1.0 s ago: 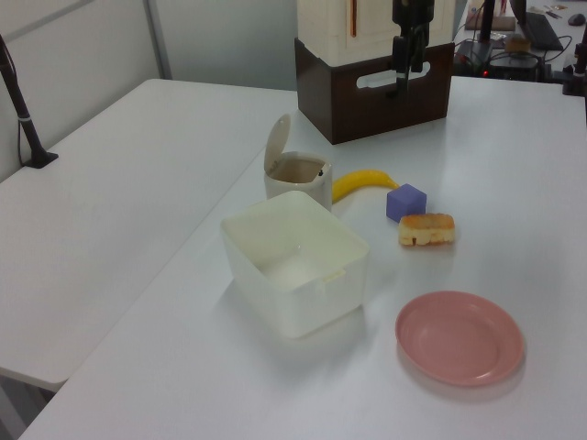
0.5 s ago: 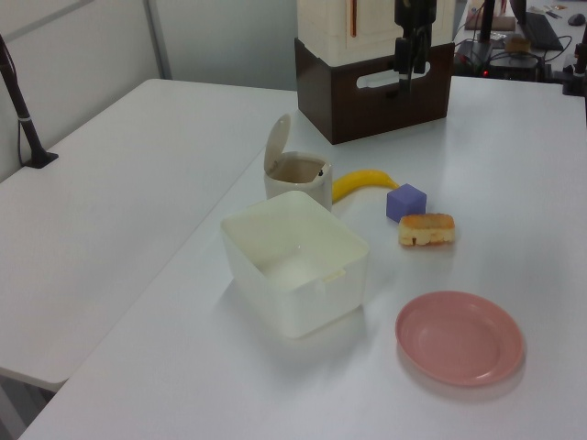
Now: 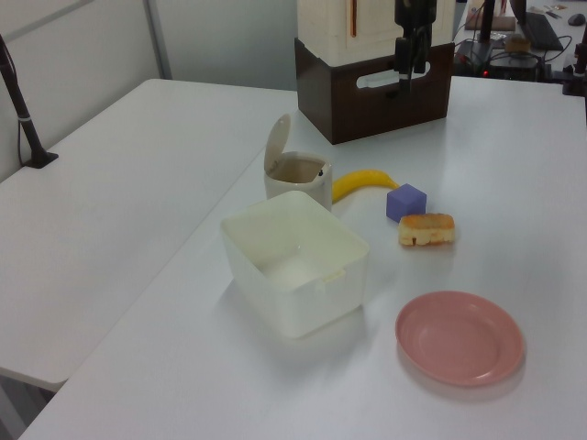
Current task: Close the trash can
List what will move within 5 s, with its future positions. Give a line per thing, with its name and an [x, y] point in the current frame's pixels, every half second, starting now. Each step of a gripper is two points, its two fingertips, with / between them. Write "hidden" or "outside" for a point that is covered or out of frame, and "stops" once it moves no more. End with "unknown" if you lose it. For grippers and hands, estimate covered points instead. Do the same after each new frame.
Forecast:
white trash can lid: [277, 143] [277, 143] [277, 143] [277, 143] [277, 143] [277, 143] [277, 143] [280, 144] [289, 153] [294, 162] [296, 169]
gripper: [419, 74]/[405, 90] [420, 73]/[407, 89] [411, 76]/[404, 87] [355, 82]/[355, 82] [304, 78]/[303, 78] [278, 89]/[278, 89] [267, 109]/[267, 109] [271, 118]/[270, 118] [293, 139]/[293, 139] [306, 157]/[305, 157] [311, 170]/[310, 170]

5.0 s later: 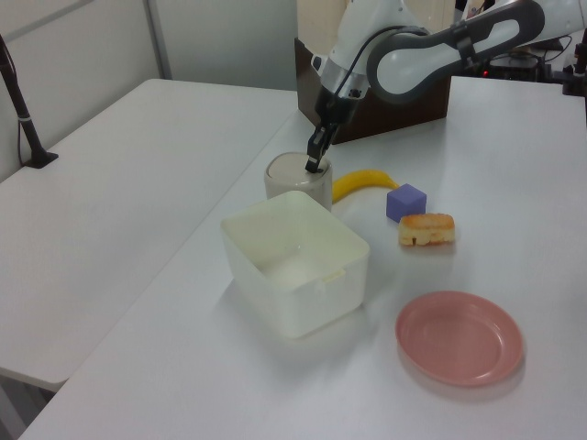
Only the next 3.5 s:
gripper: [311, 170]/[310, 170] [323, 155]/[323, 156] [406, 99]/[402, 106] [422, 83]/[414, 100] [425, 77]/[416, 94] [428, 71]/[418, 87] [432, 72]/[423, 89] [440, 79]/[431, 96]

